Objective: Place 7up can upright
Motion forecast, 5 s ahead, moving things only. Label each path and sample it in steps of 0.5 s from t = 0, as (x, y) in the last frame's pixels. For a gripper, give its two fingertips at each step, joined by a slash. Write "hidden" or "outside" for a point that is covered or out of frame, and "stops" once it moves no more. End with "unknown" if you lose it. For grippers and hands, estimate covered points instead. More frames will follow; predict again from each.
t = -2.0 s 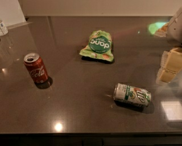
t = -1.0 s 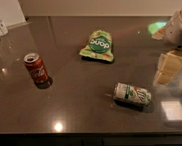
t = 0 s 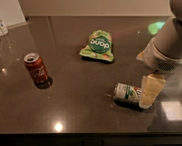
white and green 7up can: (132, 94) (132, 93) (133, 93) (132, 93) (132, 91) (132, 90) (132, 84) (129, 73) (131, 62) (127, 58) (122, 60)
robot gripper with yellow fingers: (144, 107)/(137, 58) (140, 112)/(137, 64) (138, 114)/(138, 68) (137, 114)/(138, 72) (136, 109)/(137, 76) (135, 104)/(136, 79) (135, 97)/(135, 75) (134, 84)/(131, 64) (138, 70)/(130, 51) (136, 65)/(123, 47) (132, 64)/(116, 50)

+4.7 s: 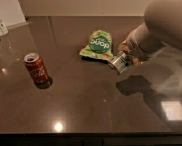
white and green 7up can: (125, 58) (121, 61) (119, 61) (118, 59) (116, 56) (116, 55) (111, 53) (106, 51) (103, 49) (102, 49) (101, 48)
robot gripper with yellow fingers: (135, 65)/(120, 48) (130, 64)/(114, 51) (128, 63)/(111, 51) (126, 60)/(110, 50) (123, 54)/(107, 46) (120, 51)/(107, 46) (114, 48)/(103, 45) (107, 45)/(97, 44) (101, 42)/(92, 43) (101, 43)/(92, 44) (99, 42)/(90, 44)

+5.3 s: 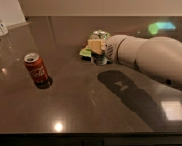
white and green 7up can: (100, 48) (101, 48) (102, 47) (106, 51) (111, 54) (112, 57) (113, 59) (114, 59) stops
robot gripper with yellow fingers: (97, 41)/(88, 44) (98, 41)/(89, 43) (98, 40)/(90, 43) (103, 42)/(96, 46) (108, 45)/(101, 49) (109, 47)/(103, 51) (111, 48)/(105, 52) (113, 47)/(107, 50) (114, 47)/(108, 49) stops

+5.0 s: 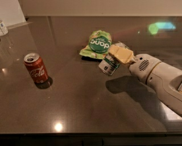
white and green 7up can: (114, 59) (114, 59) (114, 59) (114, 58) (113, 58) (110, 54) (107, 53) (109, 55) (110, 58) (110, 59) (112, 61)
robot gripper with yellow fingers: (114, 46)/(109, 49) (114, 46)/(109, 49) (114, 46)/(109, 49) (114, 46)/(108, 49) (113, 46)/(107, 48) (109, 44)/(102, 46) (106, 44)/(99, 48) (107, 45)/(101, 50) (109, 47)/(102, 52) (109, 49)/(102, 54) (111, 50)/(104, 55)

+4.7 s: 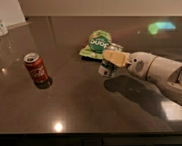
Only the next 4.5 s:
white and green 7up can: (111, 60) (113, 61) (113, 62) (113, 63) (113, 64) (113, 65) (113, 66) (114, 67) (115, 65) (116, 66)
robot gripper with yellow fingers: (110, 50)/(103, 54) (112, 50)/(105, 55) (114, 51)/(105, 58) (116, 52)/(105, 62) (118, 53)/(104, 66) (118, 53)/(105, 67) (118, 54)/(105, 68) (119, 54)/(104, 71) (129, 51)/(101, 79) (136, 55)/(102, 77)

